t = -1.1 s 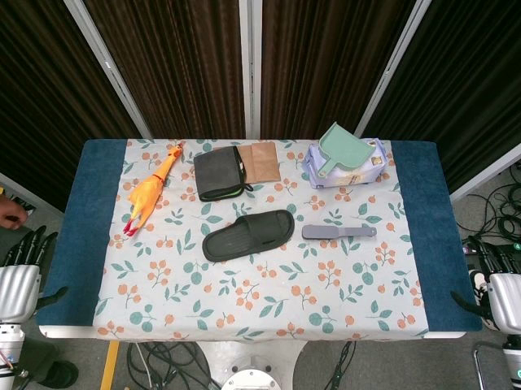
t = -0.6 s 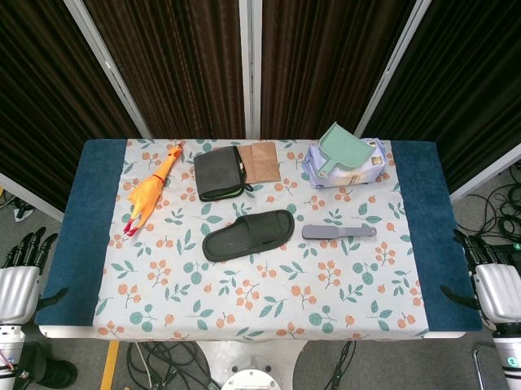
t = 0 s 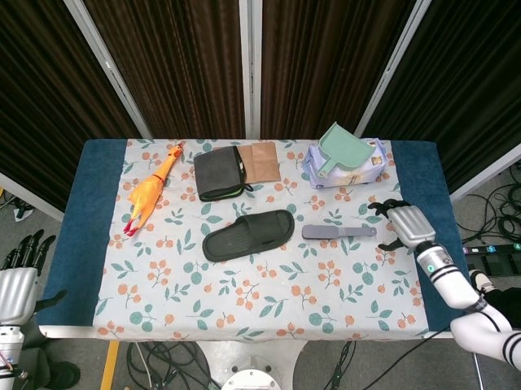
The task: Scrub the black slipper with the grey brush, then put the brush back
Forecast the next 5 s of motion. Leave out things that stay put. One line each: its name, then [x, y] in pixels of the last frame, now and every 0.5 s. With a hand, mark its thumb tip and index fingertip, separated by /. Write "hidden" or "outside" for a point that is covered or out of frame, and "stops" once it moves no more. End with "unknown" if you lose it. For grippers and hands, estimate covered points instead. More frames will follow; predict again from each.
grey brush: [337, 232] [337, 232] [337, 232] [336, 233] [332, 229] [335, 220] [336, 213] [326, 209] [316, 211] [303, 218] [289, 226]
left robot hand: [67, 291]/[55, 236] [68, 289]/[59, 235] [68, 289]/[57, 236] [64, 293]/[52, 238] [64, 293]/[51, 238] [71, 281]/[60, 228] [122, 259]/[123, 208] [184, 247]/[189, 205] [211, 253]/[222, 213] [217, 259]/[232, 219] [223, 260]/[235, 222]
right robot hand: [379, 246]/[368, 206] [359, 244]/[352, 220] [352, 248]/[348, 226] [345, 251]/[342, 229] [340, 246]/[341, 226] [345, 233]/[343, 217] [347, 223]/[344, 207] [338, 219]/[333, 203] [328, 220]/[323, 204] [317, 226]/[310, 210] [304, 233]/[296, 217]

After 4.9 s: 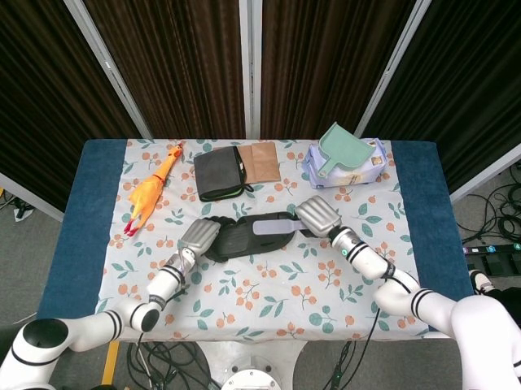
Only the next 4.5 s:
grey brush: [289, 226] [291, 227] [281, 234] [286, 233] [291, 223] [288, 224] [313, 223] [336, 218] [338, 225] [337, 227]
left robot hand: [223, 260]/[235, 222] [222, 262]/[237, 225] [220, 262]/[236, 226] [218, 262]/[234, 225] [219, 259]/[235, 221] [219, 258]/[235, 220] [215, 256]/[233, 218] [202, 249]/[228, 208] [182, 237]/[179, 190] [101, 255]/[89, 204]
right robot hand: [304, 233]/[296, 217] [306, 233]/[296, 218] [296, 237]/[285, 223] [301, 235]/[290, 221] [306, 229]/[298, 214] [303, 232]/[294, 216] [325, 231]/[318, 215] [345, 227]/[341, 212] [355, 239]/[344, 196] [422, 247]/[422, 201]

